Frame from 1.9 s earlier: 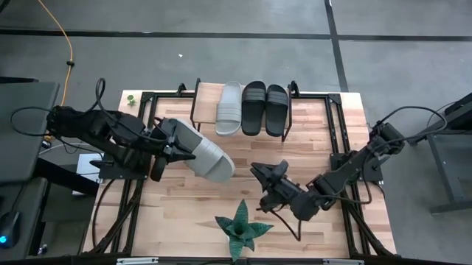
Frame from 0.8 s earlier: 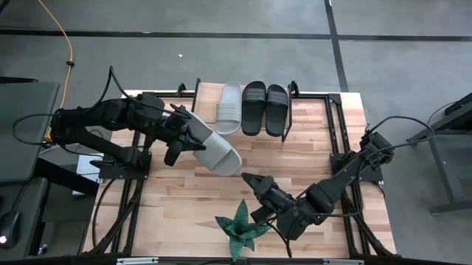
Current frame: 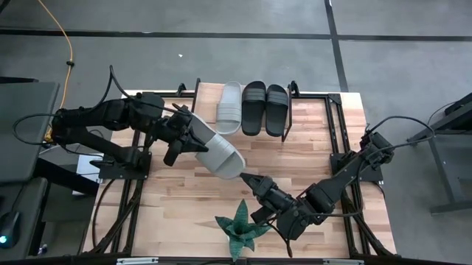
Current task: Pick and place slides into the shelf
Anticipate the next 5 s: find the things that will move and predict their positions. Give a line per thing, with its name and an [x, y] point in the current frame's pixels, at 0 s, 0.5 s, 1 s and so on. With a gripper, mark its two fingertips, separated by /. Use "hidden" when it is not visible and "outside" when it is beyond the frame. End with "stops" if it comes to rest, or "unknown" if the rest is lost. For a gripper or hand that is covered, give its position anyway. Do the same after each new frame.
white slide sandal: [215, 146] [223, 152] [223, 154] [222, 156] [221, 157] [220, 158] [222, 156] [229, 141] [234, 121] [231, 112] [223, 110]
robot's left gripper: [208, 149]/[208, 149] [216, 155]/[216, 155] [217, 156]/[217, 156] [217, 156]/[217, 156] [217, 155]/[217, 156] [216, 157]/[215, 159] [220, 144]/[217, 156] [213, 130]/[212, 143] [204, 171]/[199, 182] [193, 200]/[187, 212] [190, 214]/[184, 226]
robot's right gripper: [243, 178]/[241, 175] [240, 178]/[237, 174] [239, 177]/[237, 173] [236, 180]/[236, 179] [236, 180]/[236, 179] [235, 181]/[235, 180] [236, 181]/[236, 181] [243, 167]/[243, 167] [242, 146]/[242, 145] [235, 137]/[235, 137] [228, 132]/[228, 132]

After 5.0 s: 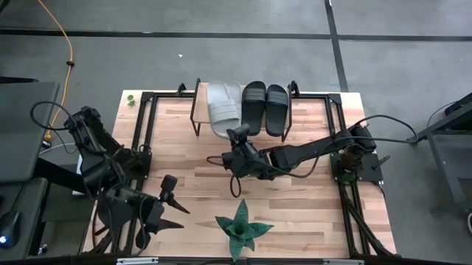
white slide sandal: [223, 110] [222, 102] [221, 98] [216, 98] [212, 98] [206, 99] [202, 99] [204, 99] stops
robot's left gripper: [190, 214]/[184, 226] [191, 219]/[186, 231] [192, 219]/[188, 232] [196, 223]/[191, 235] [196, 223]/[191, 235] [196, 223]/[192, 235] [191, 228]/[187, 240] [187, 228]/[183, 240] stops
robot's right gripper: [228, 132]/[228, 132] [226, 123]/[226, 123] [223, 119]/[223, 119] [219, 119]/[219, 119] [216, 117]/[215, 117] [211, 119]/[211, 119] [206, 121]/[206, 121] [210, 122]/[210, 122] [208, 121]/[208, 121] [212, 120]/[212, 120] [212, 121]/[212, 121]

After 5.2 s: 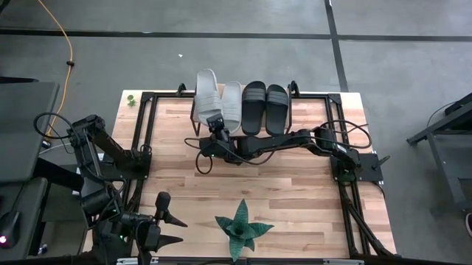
robot's right gripper: [212, 119]/[212, 119] [213, 119]/[213, 119] [214, 120]/[214, 120] [215, 119]/[215, 118] [211, 124]/[210, 119] [204, 129]/[203, 125] [206, 136]/[205, 130] [204, 133]/[203, 124] [196, 137]/[196, 127] [210, 129]/[211, 119] [205, 131]/[206, 121]

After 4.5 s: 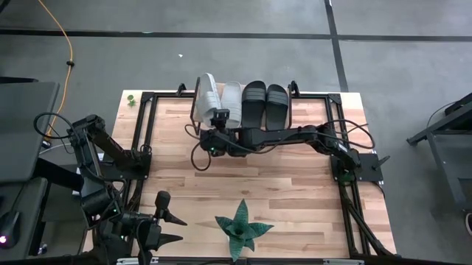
robot's left gripper: [187, 225]/[183, 237] [187, 225]/[183, 237] [186, 225]/[182, 237] [186, 225]/[182, 237] [186, 225]/[182, 237] [186, 225]/[183, 237] [186, 225]/[183, 237] [182, 187]/[183, 198] [178, 155]/[182, 164] [170, 131]/[177, 138] [173, 129]/[180, 136]
robot's right gripper: [210, 129]/[211, 119] [205, 131]/[206, 121] [214, 120]/[214, 120] [220, 112]/[220, 112] [216, 123]/[216, 123] [218, 120]/[218, 120] [216, 125]/[216, 125] [219, 134]/[219, 134] [215, 148]/[215, 148] [213, 168]/[213, 168] [215, 184]/[215, 184]

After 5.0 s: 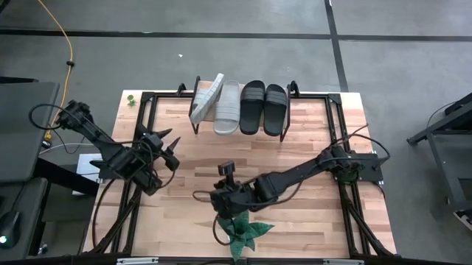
white slide sandal: [206, 99] [207, 97] [208, 96] [209, 95] [208, 94] [208, 93] [211, 92] [215, 92] stops
robot's left gripper: [173, 129]/[180, 136] [179, 122]/[192, 131] [191, 121]/[201, 130] [196, 113]/[206, 122] [196, 113]/[207, 122] [193, 113]/[204, 121] [194, 115]/[204, 124] [188, 112]/[199, 121] [200, 115]/[209, 126] [200, 114]/[209, 125] [203, 108]/[213, 119]
robot's right gripper: [215, 184]/[215, 184] [217, 193]/[217, 193] [220, 193]/[220, 193] [220, 193]/[220, 193] [220, 193]/[220, 193] [220, 193]/[220, 193] [220, 195]/[220, 195] [220, 194]/[220, 194] [223, 180]/[223, 180] [226, 173]/[226, 173] [222, 175]/[222, 175]

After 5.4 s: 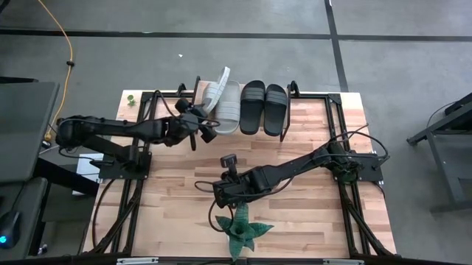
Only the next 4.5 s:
white slide sandal: [215, 92] [215, 92] [215, 89] [213, 90] [207, 92] [205, 94] [206, 97] stops
robot's left gripper: [205, 104]/[214, 115] [209, 109]/[210, 110] [207, 107]/[208, 107] [205, 108]/[206, 109] [199, 111]/[200, 111] [198, 112]/[198, 113] [201, 116]/[201, 116] [203, 117]/[204, 117] [203, 114]/[203, 115] [200, 118]/[200, 118]
robot's right gripper: [222, 177]/[222, 177] [222, 178]/[222, 178] [222, 178]/[222, 178] [228, 171]/[228, 171] [235, 151]/[235, 150] [244, 135]/[244, 135] [247, 130]/[247, 130] [246, 132]/[246, 132] [246, 137]/[246, 137] [246, 140]/[246, 140]

